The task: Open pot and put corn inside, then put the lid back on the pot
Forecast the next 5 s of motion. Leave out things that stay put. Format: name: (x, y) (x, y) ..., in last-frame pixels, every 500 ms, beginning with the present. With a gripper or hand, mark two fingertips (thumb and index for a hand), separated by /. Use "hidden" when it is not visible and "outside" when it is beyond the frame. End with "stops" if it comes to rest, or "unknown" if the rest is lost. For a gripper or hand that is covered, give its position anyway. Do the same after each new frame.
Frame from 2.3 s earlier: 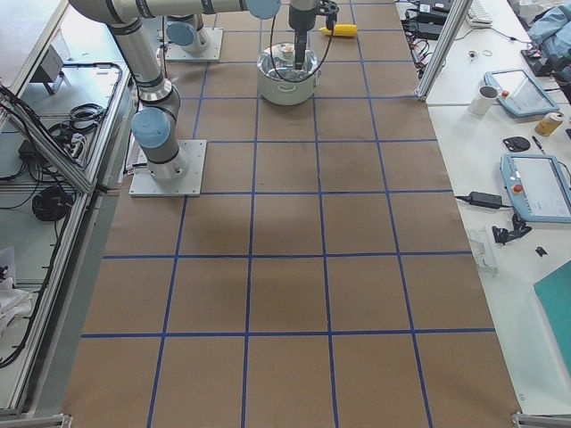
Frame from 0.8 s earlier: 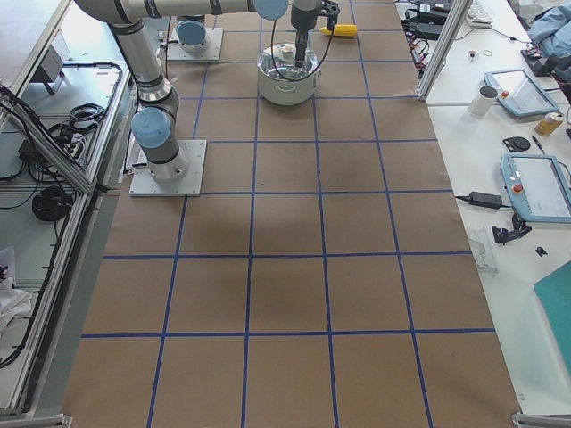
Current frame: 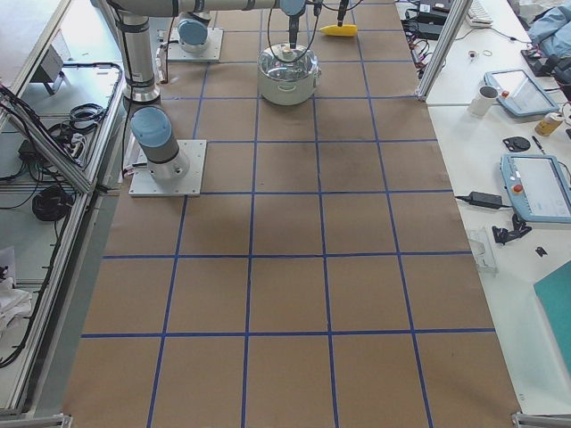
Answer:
yellow corn cob: (339, 30) (339, 30) (339, 30) (338, 22) (336, 15) hidden hidden hidden (306, 21) (300, 35) (294, 49)
robot's left gripper: (339, 17)/(336, 27) (342, 23)/(338, 33) (341, 27)/(337, 36) (339, 30)/(338, 35) (336, 15)/(335, 20) outside/(329, 3) outside (316, 1)/(317, 5) (302, 23)/(303, 27) (292, 42)/(292, 46) (291, 56)/(292, 61)
robot's right gripper: (295, 34)/(293, 49) (290, 34)/(289, 49) (291, 43)/(291, 56) (289, 48)/(289, 60) (289, 50)/(289, 59) (289, 50)/(289, 57) (293, 42)/(293, 50) (294, 43)/(293, 51) (286, 51)/(285, 60) stops

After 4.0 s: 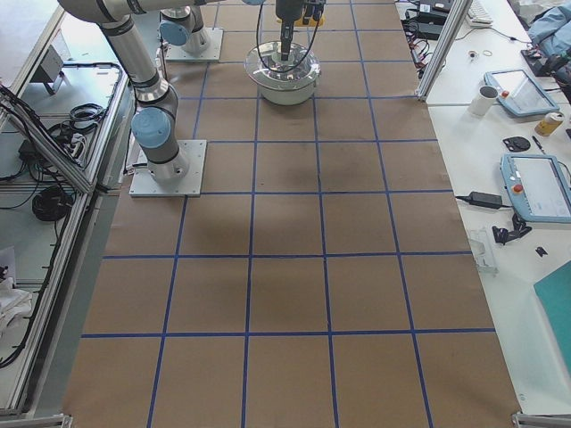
yellow corn cob: (306, 21) (300, 35) (294, 49) (289, 62) (289, 68) (289, 73) stops
robot's left gripper: (303, 22)/(303, 27) (292, 41)/(293, 46) (291, 56)/(292, 60) (289, 62)/(290, 67) (289, 59)/(290, 68) (289, 43)/(291, 56) (303, 11)/(305, 23) outside/(312, 4) outside stops
robot's right gripper: (286, 50)/(285, 60) (284, 51)/(283, 61) (284, 51)/(283, 60) (285, 51)/(284, 60) (285, 51)/(284, 60) (285, 51)/(284, 60) (285, 51)/(284, 60) (285, 51)/(284, 60) (284, 44)/(283, 53) (286, 37)/(284, 45) (288, 41)/(286, 49)

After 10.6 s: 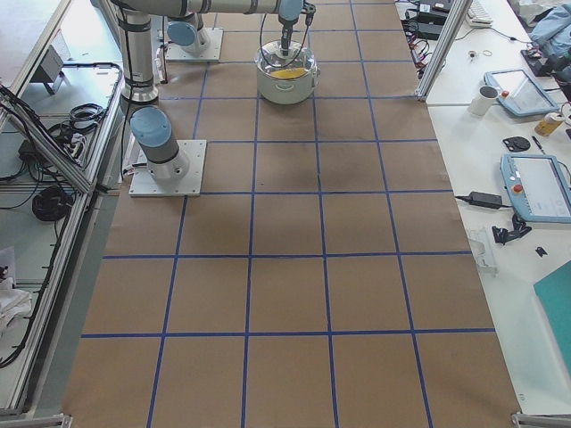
human hand: outside outside outside outside outside outside (536, 35)/(534, 39) outside outside outside (539, 21)/(529, 25)
robot's right gripper: (287, 49)/(286, 56) (287, 49)/(286, 57) (288, 50)/(286, 57) (289, 45)/(285, 58) (288, 48)/(285, 58) (287, 49)/(285, 56) (288, 49)/(286, 56) (288, 50)/(286, 57) (288, 49)/(286, 58) (290, 41)/(287, 55) (294, 38)/(291, 53)

